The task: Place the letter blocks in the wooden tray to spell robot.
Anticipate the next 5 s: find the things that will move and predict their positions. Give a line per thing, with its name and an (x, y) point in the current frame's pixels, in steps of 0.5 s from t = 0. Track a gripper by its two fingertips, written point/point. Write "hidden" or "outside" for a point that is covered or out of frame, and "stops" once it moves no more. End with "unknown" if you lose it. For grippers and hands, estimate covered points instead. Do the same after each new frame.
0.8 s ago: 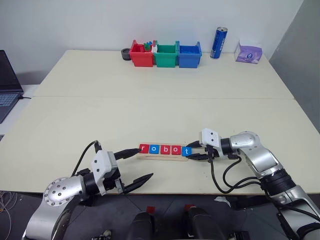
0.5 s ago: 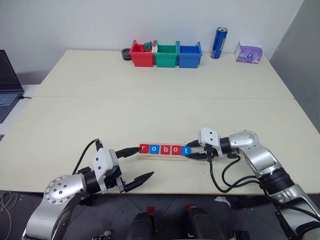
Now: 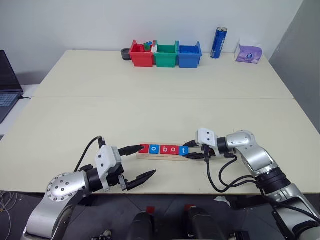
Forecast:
right gripper: (183, 145)/(182, 156) (186, 140)/(186, 160) (187, 152)/(187, 155) (182, 157)/(182, 159) (181, 155)/(181, 157) (183, 151)/(183, 153) (186, 147)/(186, 149) (186, 145)/(186, 147) (184, 145)/(184, 147) (187, 147)/(187, 149) (185, 148)/(185, 150)

